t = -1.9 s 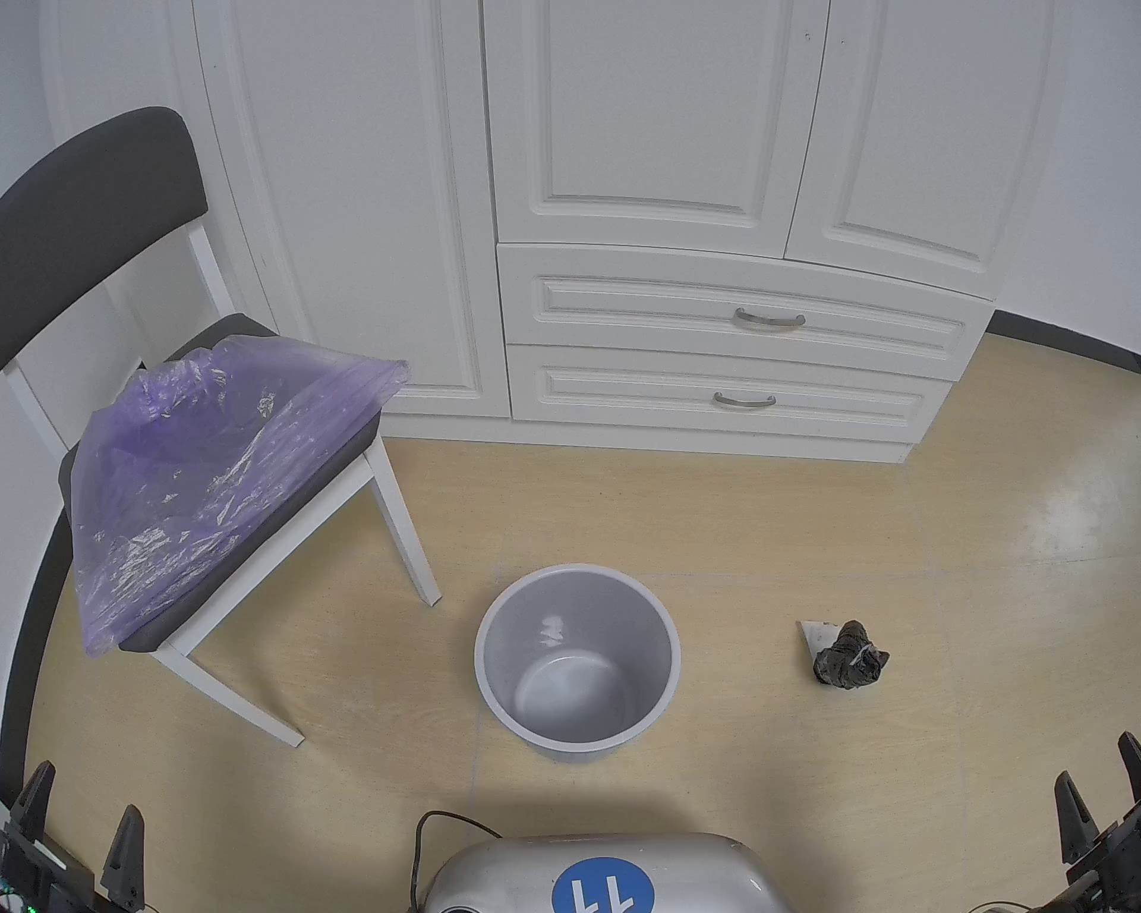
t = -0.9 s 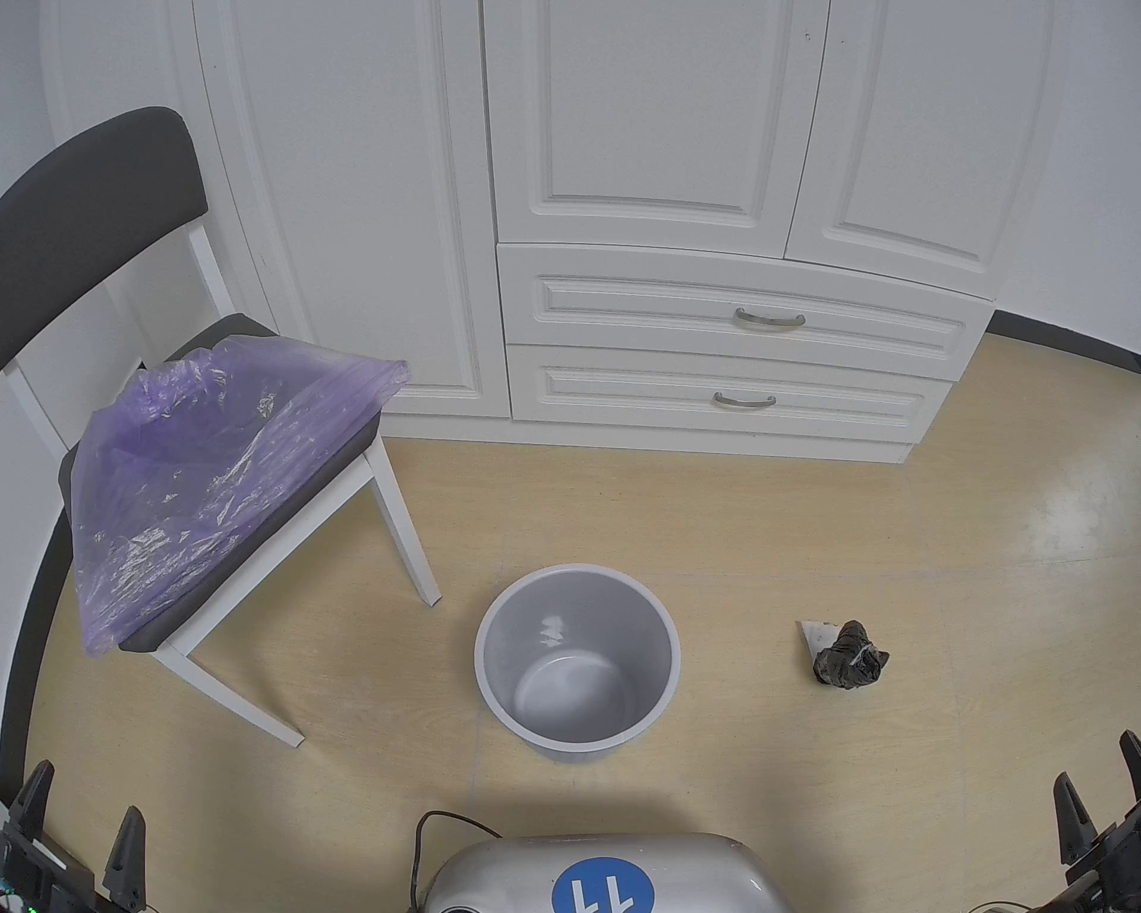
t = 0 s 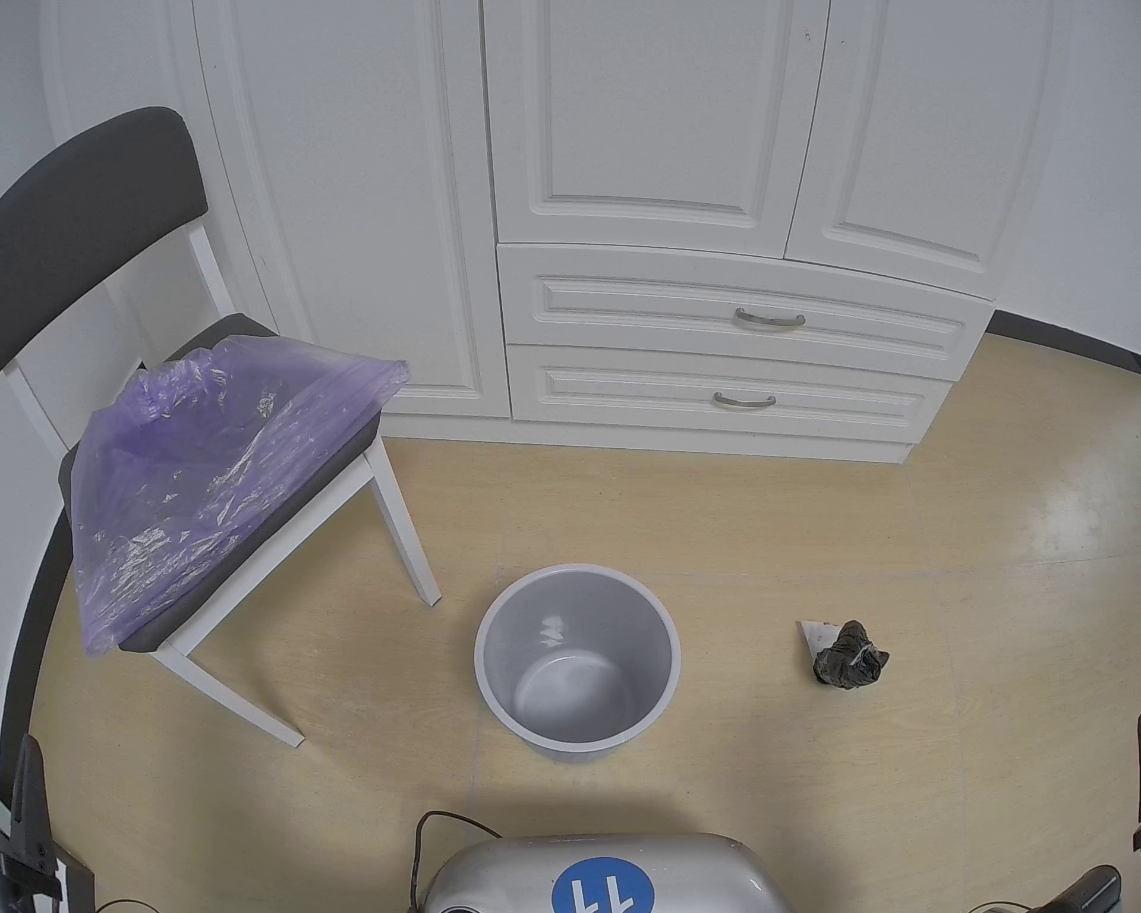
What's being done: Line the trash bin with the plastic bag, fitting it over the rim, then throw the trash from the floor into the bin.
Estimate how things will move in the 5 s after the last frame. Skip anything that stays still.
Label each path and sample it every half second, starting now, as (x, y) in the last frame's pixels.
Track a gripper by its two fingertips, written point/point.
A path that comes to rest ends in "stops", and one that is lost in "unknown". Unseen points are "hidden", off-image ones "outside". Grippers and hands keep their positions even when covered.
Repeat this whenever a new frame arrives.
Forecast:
purple plastic bag: (209, 465) (209, 465) (209, 465) (209, 465) (208, 464) (208, 462) (207, 459) (209, 452) (213, 442) (217, 432) (219, 427)
robot's left gripper: outside/(29, 735) outside/(24, 648) outside/(82, 644) (23, 635)/(108, 688) (43, 603)/(121, 650) (38, 595)/(112, 635) (34, 600)/(107, 632) (25, 589)/(96, 613) (27, 576)/(95, 586) (35, 564)/(96, 559) (38, 547)/(92, 530)
robot's right gripper: outside (1115, 647)/outside (1075, 470)/(1130, 462) (1022, 502)/(1084, 496) (1015, 510)/(1078, 503) stops

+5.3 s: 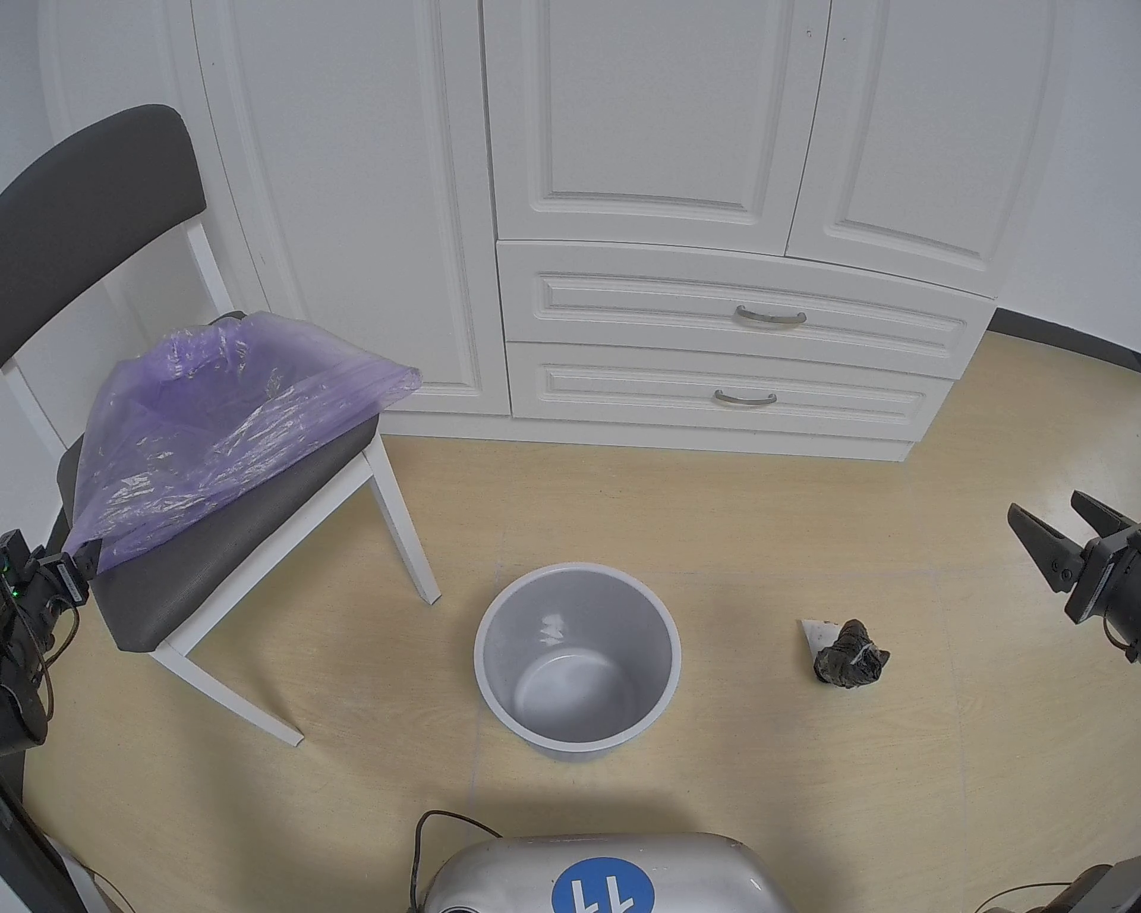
purple plastic bag: (219, 424) (219, 424) (217, 424) (220, 426) (229, 429) (238, 435) (260, 450) (303, 465) (341, 522) (365, 592) (340, 646)
robot's left gripper: (41, 551)/(94, 533) (40, 554)/(93, 537) (41, 552)/(92, 533) (71, 539)/(75, 538) (100, 544)/(104, 543) (112, 524)/(115, 524) (182, 482)/(186, 484) (224, 432)/(229, 435) (209, 458)/(214, 463) (97, 460)/(99, 469) (73, 480)/(75, 491)
robot's right gripper: (1015, 511)/(1075, 498) (1015, 511)/(1074, 498) (1013, 510)/(1073, 497) (1011, 514)/(1071, 499) (1039, 500)/(1099, 480) (1034, 523)/(1097, 492) (1010, 508)/(1075, 469) (913, 628)/(988, 541) (848, 663)/(929, 581) (839, 647)/(922, 581) (768, 676)/(855, 630)

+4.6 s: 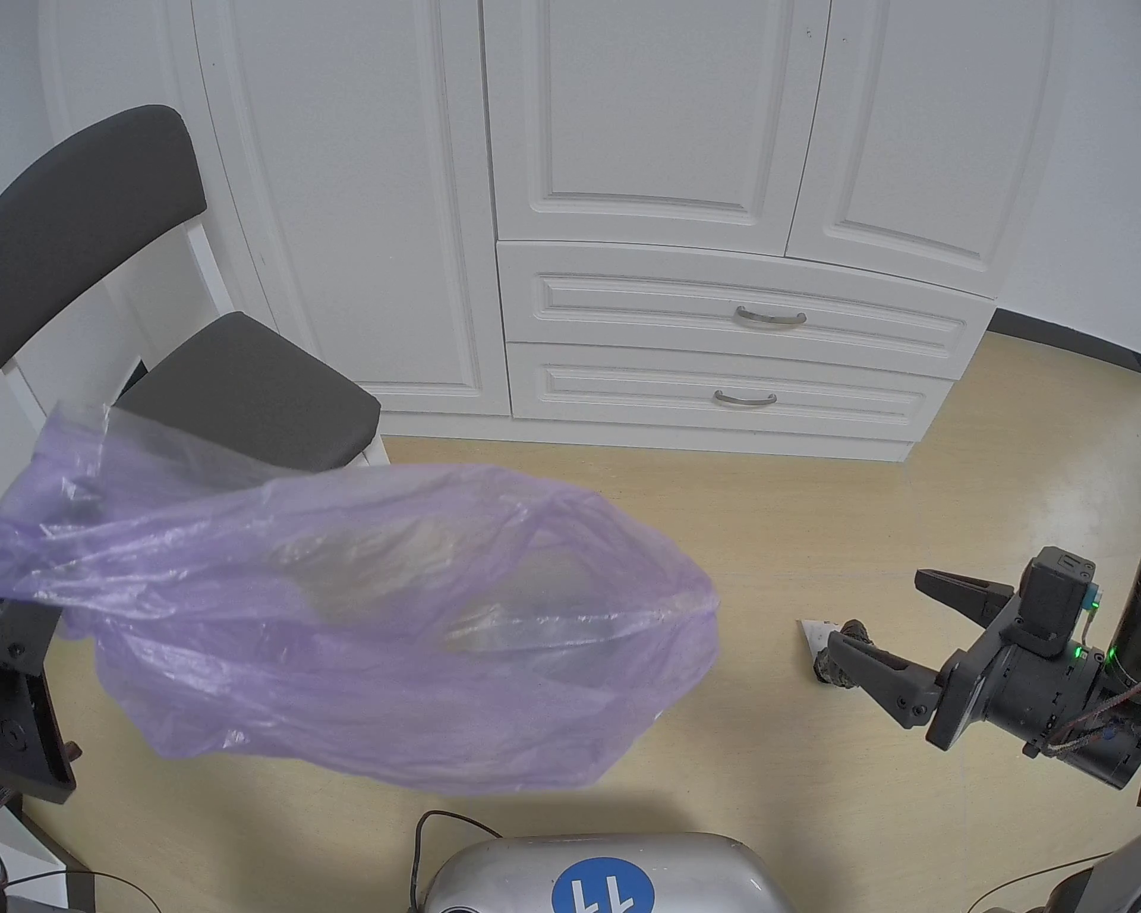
purple plastic bag: (360, 617) (336, 653) (319, 677) (312, 675) (302, 670) (299, 681) (296, 692) (291, 697) (278, 706) (271, 688) (265, 659)
robot's left gripper: (86, 473)/(88, 484) (71, 476)/(73, 487) (82, 472)/(84, 483) (52, 464)/(53, 476) (26, 456)/(26, 468) (28, 461)/(28, 472) (20, 455)/(20, 467) (20, 456)/(20, 468) (0, 450)/(0, 462) outside outside
robot's right gripper: (837, 639)/(919, 579) (741, 697)/(831, 651) (661, 829)/(753, 750) (598, 894)/(689, 791) (658, 815)/(748, 708) (677, 809)/(766, 707) (636, 813)/(727, 728) (575, 789)/(669, 721) (552, 804)/(641, 759) (537, 776)/(626, 746) (533, 746)/(622, 721)

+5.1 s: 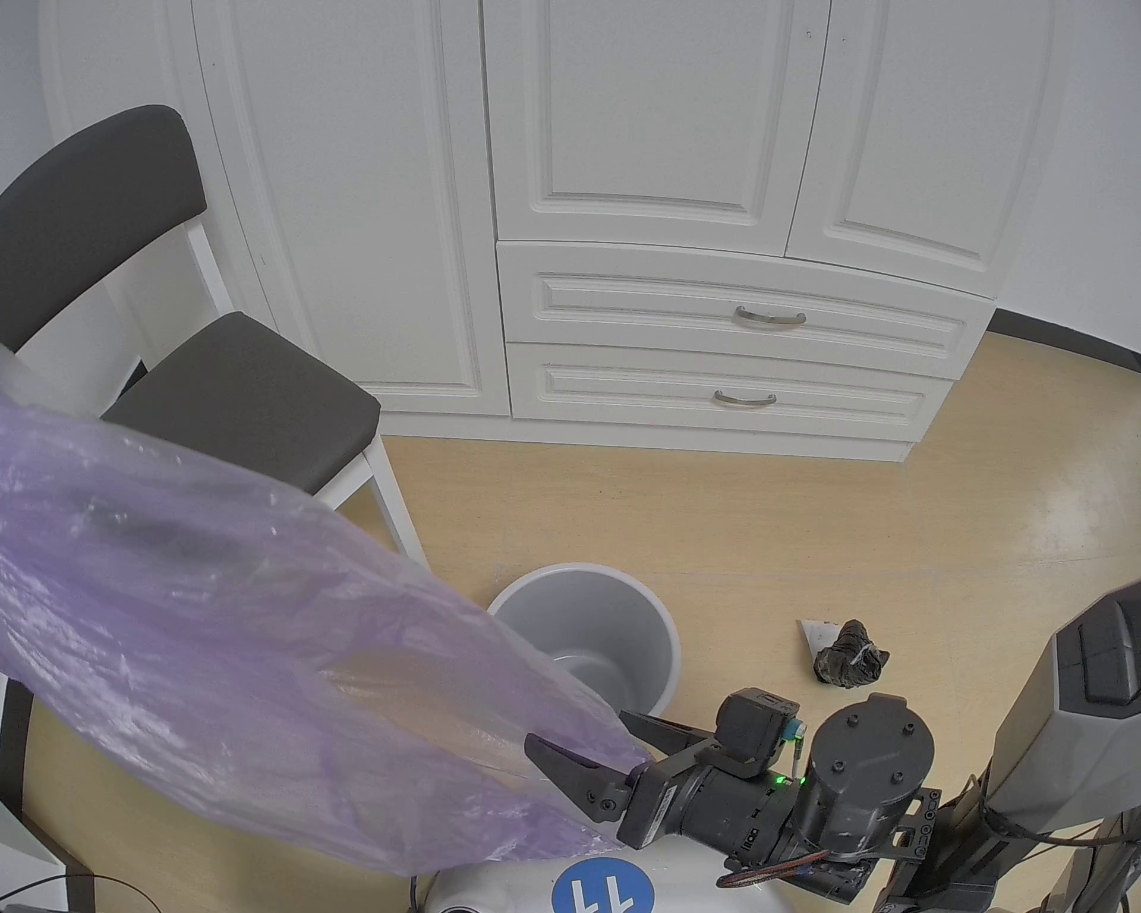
purple plastic bag: (264, 653) (256, 650) (252, 649) (247, 652) (249, 653) (392, 643) (468, 653) (519, 669) (569, 685) (577, 687) (578, 678)
robot's left gripper: outside outside outside outside outside (92, 503)/(94, 511) (226, 676)/(230, 683) (214, 634)/(219, 638) (200, 631)/(205, 635) (182, 612)/(187, 616) (214, 581)/(220, 585)
robot's right gripper: (533, 742)/(623, 717) (534, 742)/(623, 720) (527, 749)/(616, 726) (514, 756)/(604, 731) (562, 743)/(567, 742) (679, 587)/(684, 585) (785, 556)/(790, 554) (928, 596)/(933, 591) (976, 620)/(981, 615) (982, 613)/(987, 609) (969, 621)/(973, 616)

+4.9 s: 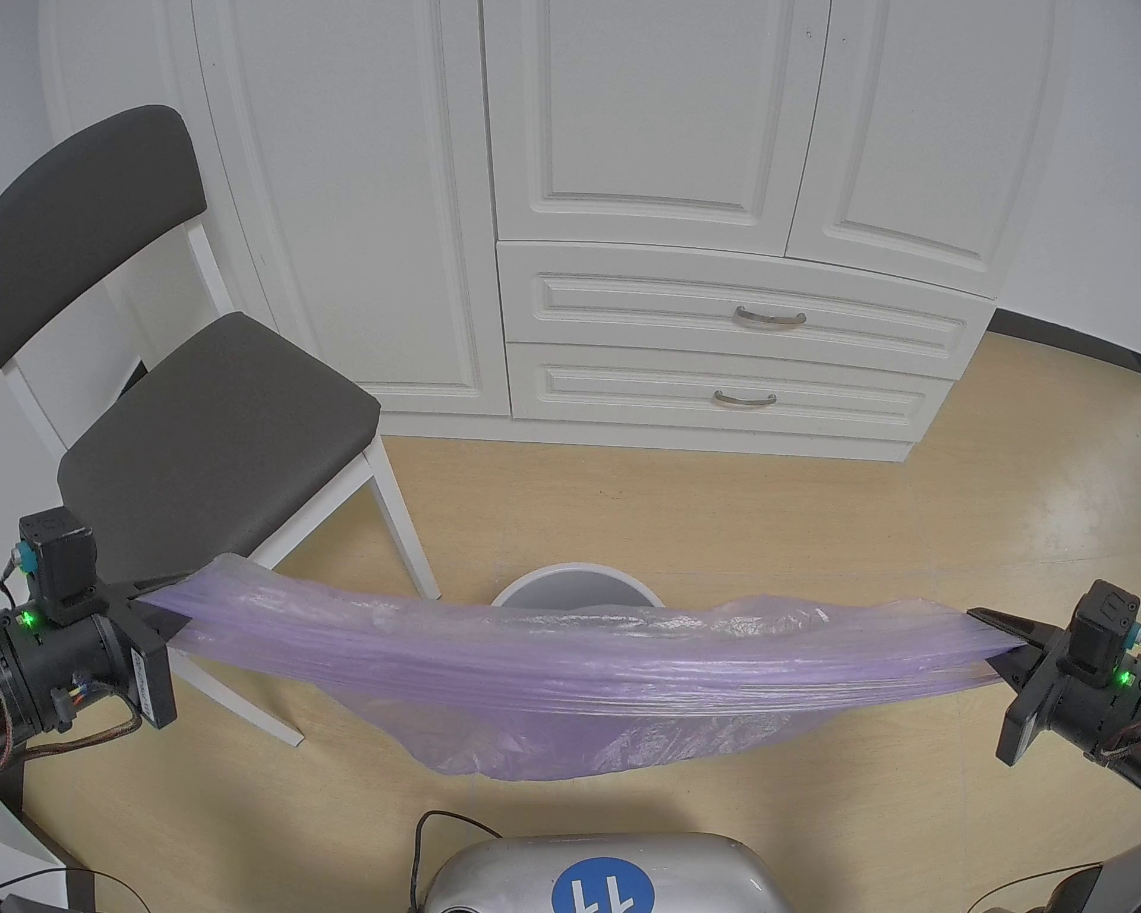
purple plastic bag: (574, 674) (592, 694) (614, 680) (637, 701) (650, 697) (653, 669) (645, 651) (636, 637) (631, 641) (625, 653) (615, 654)
robot's left gripper: (199, 578)/(204, 581) (281, 556)/(286, 560) (427, 491)/(435, 495) (516, 551)/(524, 555) (556, 525)/(564, 528) (613, 488)/(622, 490) (607, 426)/(616, 428) (567, 444)/(575, 445) (585, 471)/(592, 472) (603, 505)/(610, 506) (606, 519)/(612, 520)
robot's right gripper: (971, 620)/(976, 615) (939, 614)/(944, 609) (845, 598)/(850, 593) (788, 650)/(794, 644) (760, 627)/(766, 621) (745, 592)/(752, 587) (733, 601)/(739, 597) (721, 550)/(727, 548) (681, 551)/(687, 549) (663, 567)/(668, 565) (650, 581)/(655, 579)

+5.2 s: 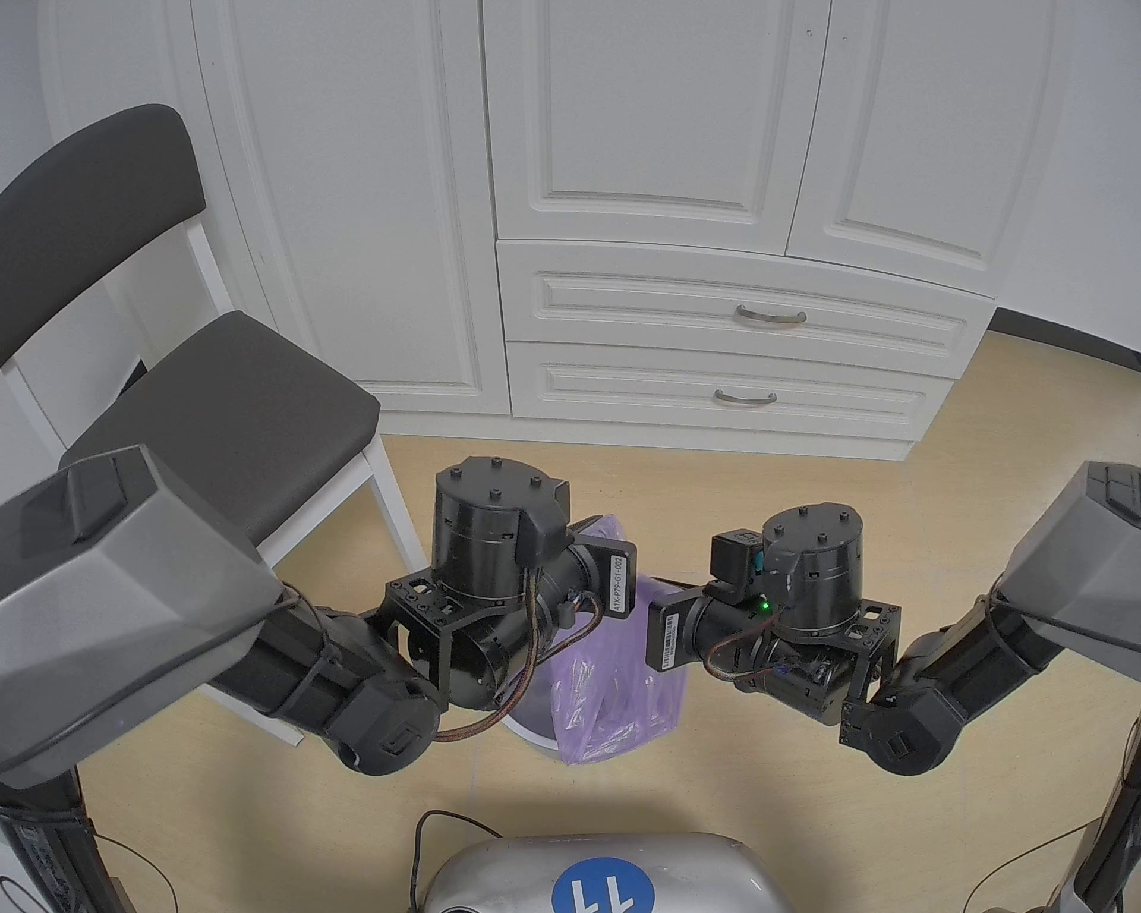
purple plastic bag: (610, 654) (603, 672) (587, 669) (578, 665) (577, 657) (574, 654) (575, 654) (583, 650) stops
robot's left gripper: (599, 522)/(605, 523) (597, 547)/(603, 548) (555, 542)/(560, 543) (526, 550)/(531, 550) (513, 545)/(518, 545) (482, 539)/(487, 539) (440, 552)/(445, 553) (417, 560)/(422, 561) (408, 569)/(412, 571) (402, 572)/(406, 573) (398, 603)/(402, 605)
robot's right gripper: (643, 586)/(648, 584) (632, 612)/(637, 611) (623, 603)/(628, 602) (616, 578)/(620, 579) (622, 565)/(626, 566) (646, 560)/(650, 561) (703, 596)/(707, 595) (754, 617)/(758, 615) (764, 640)/(767, 638) (784, 653)/(787, 650) (797, 664)/(800, 661)

